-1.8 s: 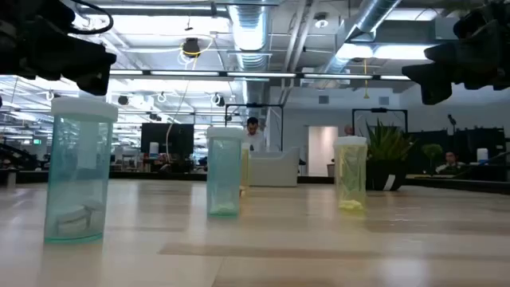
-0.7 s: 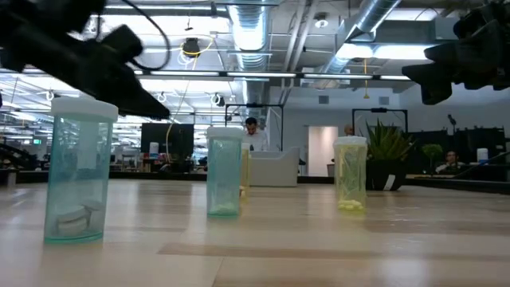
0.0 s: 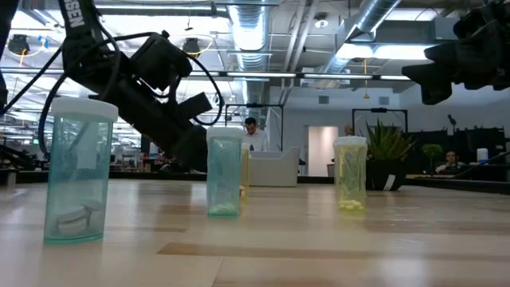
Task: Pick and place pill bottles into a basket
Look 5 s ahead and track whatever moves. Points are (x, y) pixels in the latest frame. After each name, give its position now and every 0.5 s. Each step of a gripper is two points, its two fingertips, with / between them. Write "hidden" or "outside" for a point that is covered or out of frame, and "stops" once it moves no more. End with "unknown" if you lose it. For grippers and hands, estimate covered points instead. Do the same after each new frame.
pale green pill bottle: hidden hidden hidden hidden hidden (245, 171) (246, 158) (247, 143) (246, 140) hidden hidden
robot's left gripper: (217, 172)/(223, 175) (236, 156)/(243, 156) (239, 158)/(246, 158) (253, 175)/(260, 176) (249, 177)/(256, 179) (250, 178)/(255, 179) (258, 162)/(261, 162) (257, 121)/(261, 121) (245, 135)/(250, 134) (249, 155)/(253, 154) (250, 157)/(254, 156)

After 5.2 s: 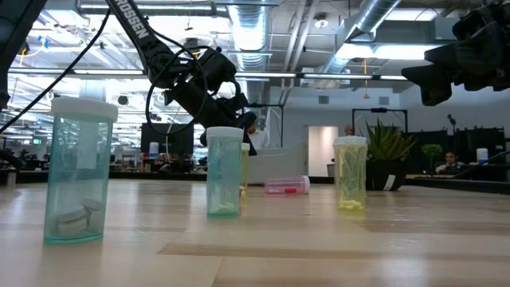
pink pill bottle: (288, 185) (288, 185) (288, 185) (288, 185) (288, 185) (288, 185) (288, 185) (288, 185) (288, 185) (288, 185) (302, 174)
robot's left gripper: (249, 157)/(254, 156) (248, 157)/(256, 156) (255, 148)/(262, 148) (270, 107)/(272, 103) (272, 109)/(273, 104) (269, 152)/(271, 149) (279, 164)/(282, 160) (291, 180)/(296, 180) (292, 184)/(297, 185) (296, 184)/(299, 184) (308, 174)/(310, 174)

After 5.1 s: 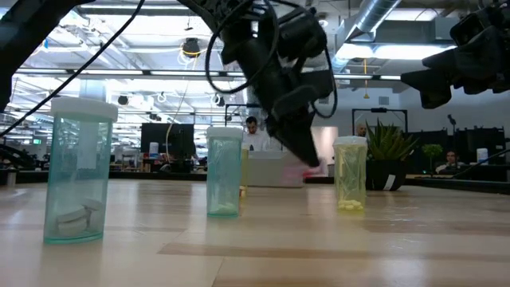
pink pill bottle: (306, 171) (317, 118) (305, 89) (281, 78) (260, 103) (278, 115) (286, 121) hidden hidden hidden hidden
robot's left gripper: (314, 164)/(316, 164) (329, 114)/(332, 114) (314, 62)/(317, 61) (279, 70)/(282, 68) (256, 95)/(259, 93) (279, 109)/(282, 107) (283, 121)/(286, 119) (283, 122)/(286, 121) (299, 98)/(302, 96) (298, 105)/(297, 102) (245, 134)/(239, 128)

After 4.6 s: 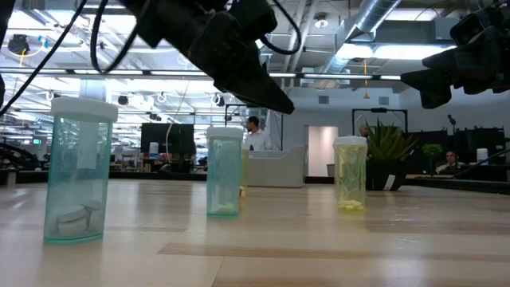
yellow bottle with red and white pills: (241, 171) (241, 171) (241, 171) (241, 171) (241, 171) (244, 165) (258, 134) (262, 105) (241, 131) (240, 146) hidden
robot's left gripper: (293, 110)/(291, 107) (234, 140)/(228, 133) (234, 138)/(227, 130) (235, 151)/(229, 146) (245, 167)/(238, 165) (245, 167)/(242, 166) (265, 115)/(266, 117) (262, 103)/(267, 103) (239, 123)/(245, 122) (241, 143)/(247, 142) (244, 159)/(249, 159)

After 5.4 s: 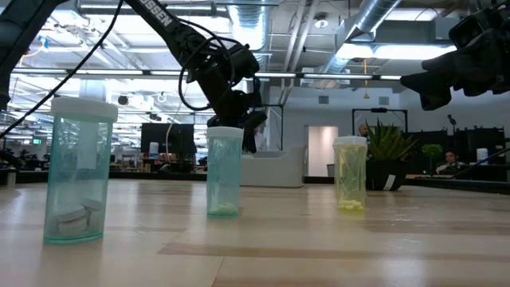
yellow bottle with pale pills: (351, 174) (351, 174) (351, 174) (351, 174) (351, 174) (351, 174) (351, 174) (351, 174) (351, 174) (351, 174) (344, 147)
robot's left gripper: (249, 151)/(253, 152) (244, 151)/(252, 153) (269, 100)/(275, 97) (320, 33)/(321, 17) (322, 63)/(322, 42) (307, 111)/(308, 96) (321, 158)/(322, 146) (338, 142)/(342, 125) (360, 160)/(368, 147) (356, 165)/(364, 153) (364, 146)/(369, 141)

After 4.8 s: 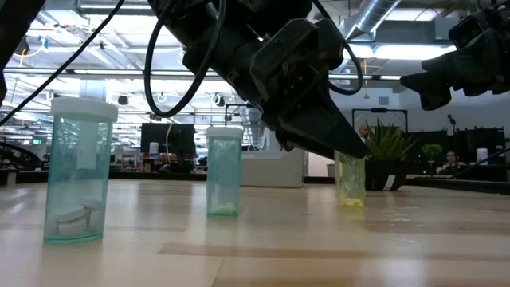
yellow bottle with pale pills: (350, 171) (336, 111) (288, 95) (277, 127) (270, 145) (263, 152) (255, 159) (257, 158) hidden hidden hidden
robot's left gripper: (360, 159)/(364, 153) (341, 105)/(347, 101) (284, 92)/(290, 91) (272, 119)/(278, 118) (272, 141)/(278, 140) (260, 148)/(266, 149) (256, 155)/(263, 156) (260, 154)/(268, 153) (263, 152)/(271, 152) (321, 79)/(327, 73) (300, 43)/(306, 32)

